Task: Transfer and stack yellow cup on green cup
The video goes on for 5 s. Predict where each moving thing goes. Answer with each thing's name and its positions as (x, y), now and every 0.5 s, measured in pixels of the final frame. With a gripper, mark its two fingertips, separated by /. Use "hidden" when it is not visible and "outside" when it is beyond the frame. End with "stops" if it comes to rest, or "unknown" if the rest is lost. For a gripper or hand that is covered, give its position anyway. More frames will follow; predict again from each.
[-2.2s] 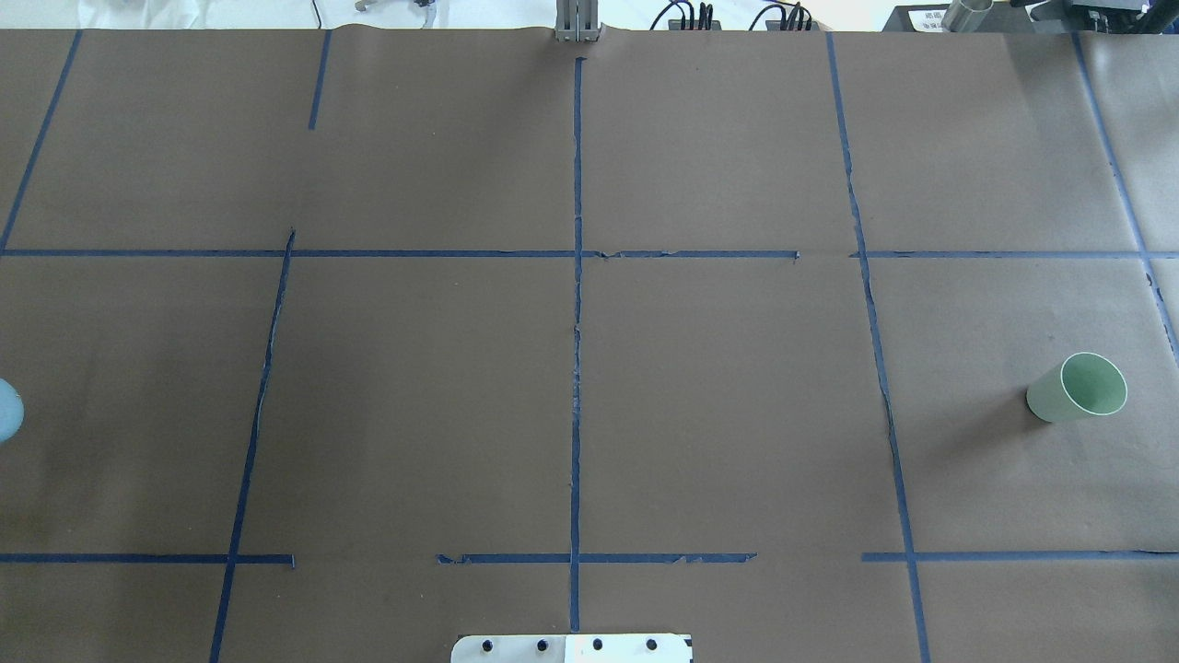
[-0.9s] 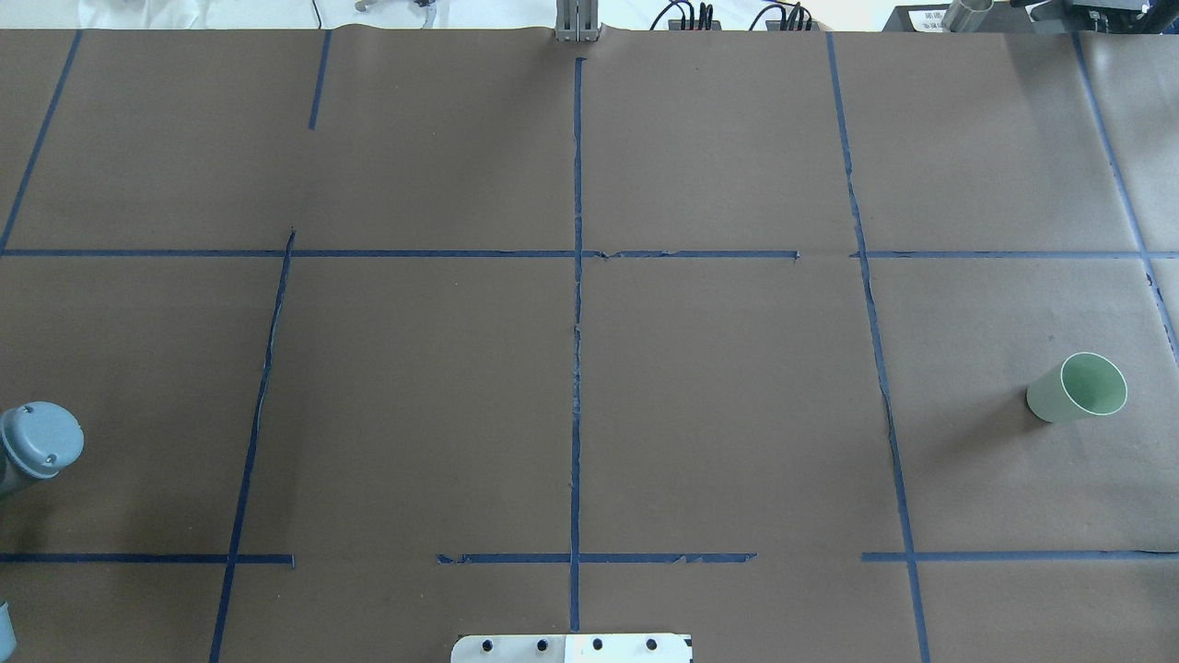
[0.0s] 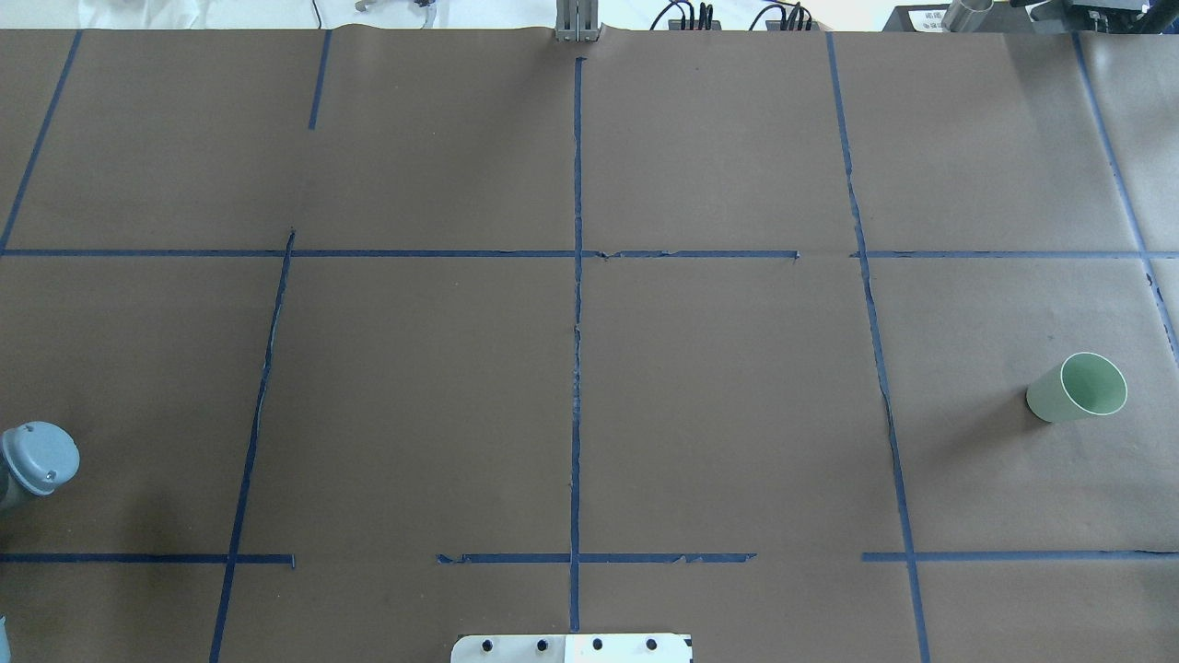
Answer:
yellow cup: hidden hidden hidden hidden hidden hidden hidden hidden (66, 148) (261, 147) (394, 192)
robot's left gripper: outside outside outside outside outside outside outside outside (88, 163)/(144, 143) (257, 155)/(313, 154) (405, 199)/(455, 217)

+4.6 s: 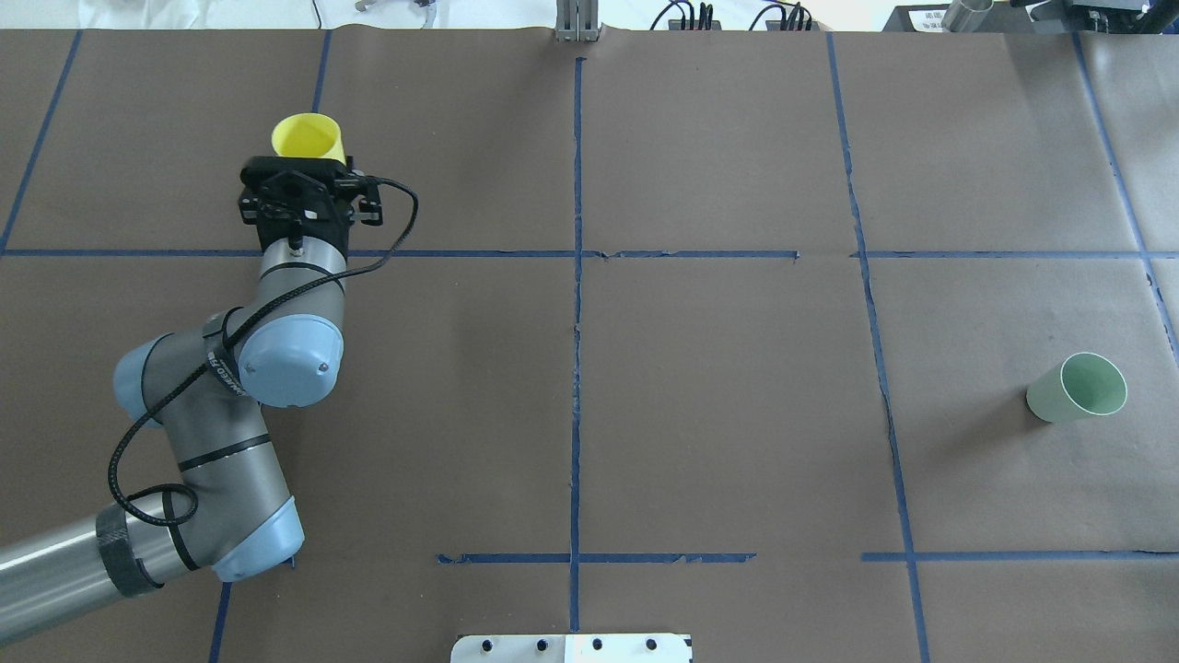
yellow cup: (308, 147) (416, 203) (514, 251) (573, 278) (594, 302) (610, 324) (616, 340) (625, 359) (632, 372) stops
robot's left gripper: (291, 161)/(346, 164) (428, 211)/(476, 231) (524, 253)/(563, 287) (581, 282)/(617, 323) (596, 302)/(629, 346) (608, 315)/(639, 364) (616, 329)/(648, 377) (622, 346)/(653, 395) (629, 359)/(661, 409) stops
robot's right gripper: outside outside (1117, 273)/(1170, 242) (934, 241)/(994, 225) (758, 260)/(830, 260) (682, 308)/(759, 311) (661, 344)/(739, 346) (655, 342)/(732, 343) (637, 331)/(715, 335) (632, 345)/(710, 348) (627, 364)/(701, 365)

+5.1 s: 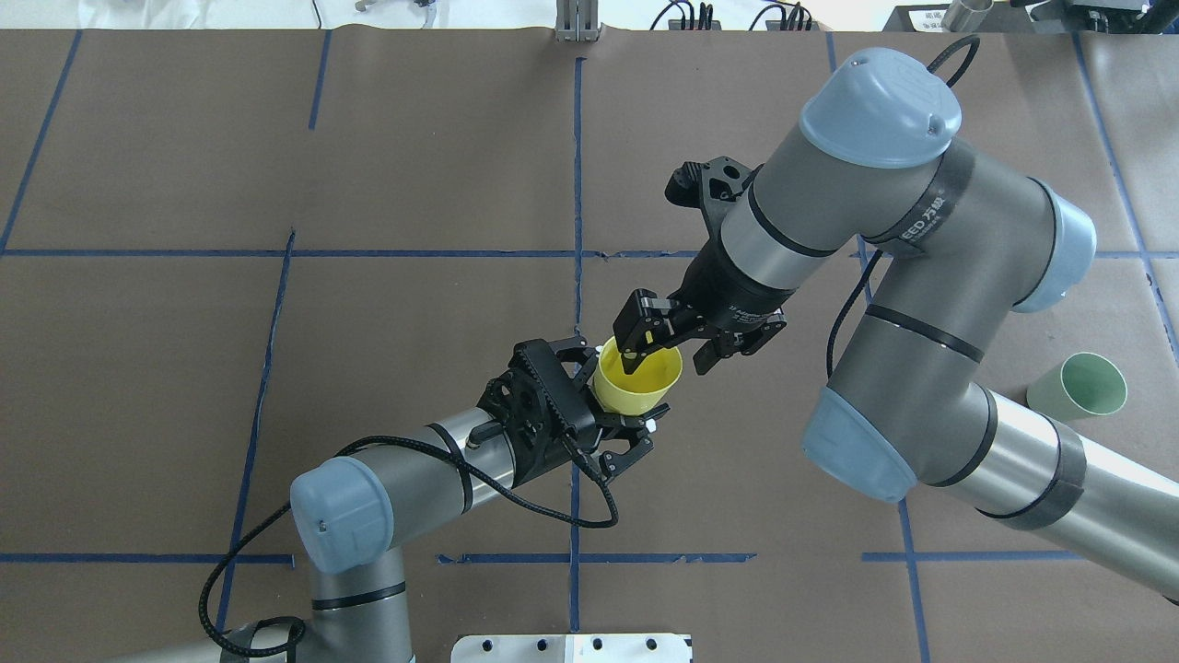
yellow cup: (636, 376) (636, 372) (634, 370) (646, 356) (683, 323) (815, 256) (1004, 262) (1104, 298) (1124, 323) (1133, 342) (1130, 360)
robot's left gripper: (633, 358)/(666, 408) (634, 357)/(667, 407) (633, 356)/(667, 406) (619, 343)/(667, 412) (620, 343)/(668, 412) (620, 344)/(669, 413) (621, 351)/(671, 419) (596, 310)/(649, 373) (577, 299)/(631, 358) stops
robot's right gripper: (627, 365)/(699, 366) (642, 371)/(676, 371) (657, 370)/(661, 370) (666, 369)/(670, 369) (698, 324)/(702, 325) (847, 267)/(850, 268) (1044, 273)/(1047, 275) (1153, 319)/(1156, 320) (1175, 348)/(1177, 350) (1176, 358)/outside (1174, 377)/(1177, 378)

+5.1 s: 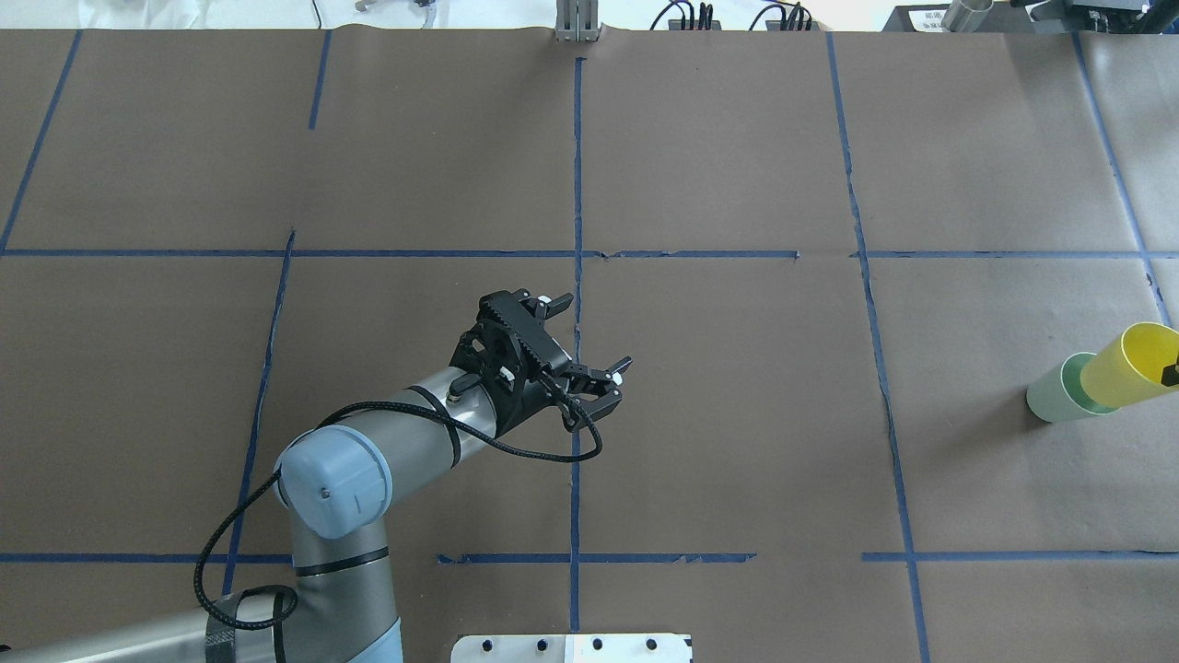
yellow cup: (1129, 365) (1128, 370) (1110, 375) (1098, 380) stops
robot's left gripper: (574, 304)/(628, 362) (575, 304)/(628, 362) (576, 305)/(629, 363) (575, 305)/(628, 363) (530, 278)/(582, 331) (430, 220)/(483, 263) (300, 217)/(361, 250) (135, 171)/(207, 206) outside outside outside
robot's right gripper: (1174, 381)/(1177, 382) (1170, 388)/(1174, 389) (1167, 384)/(1171, 386) (1157, 380)/(1177, 390) (1148, 345)/outside outside outside outside outside outside outside

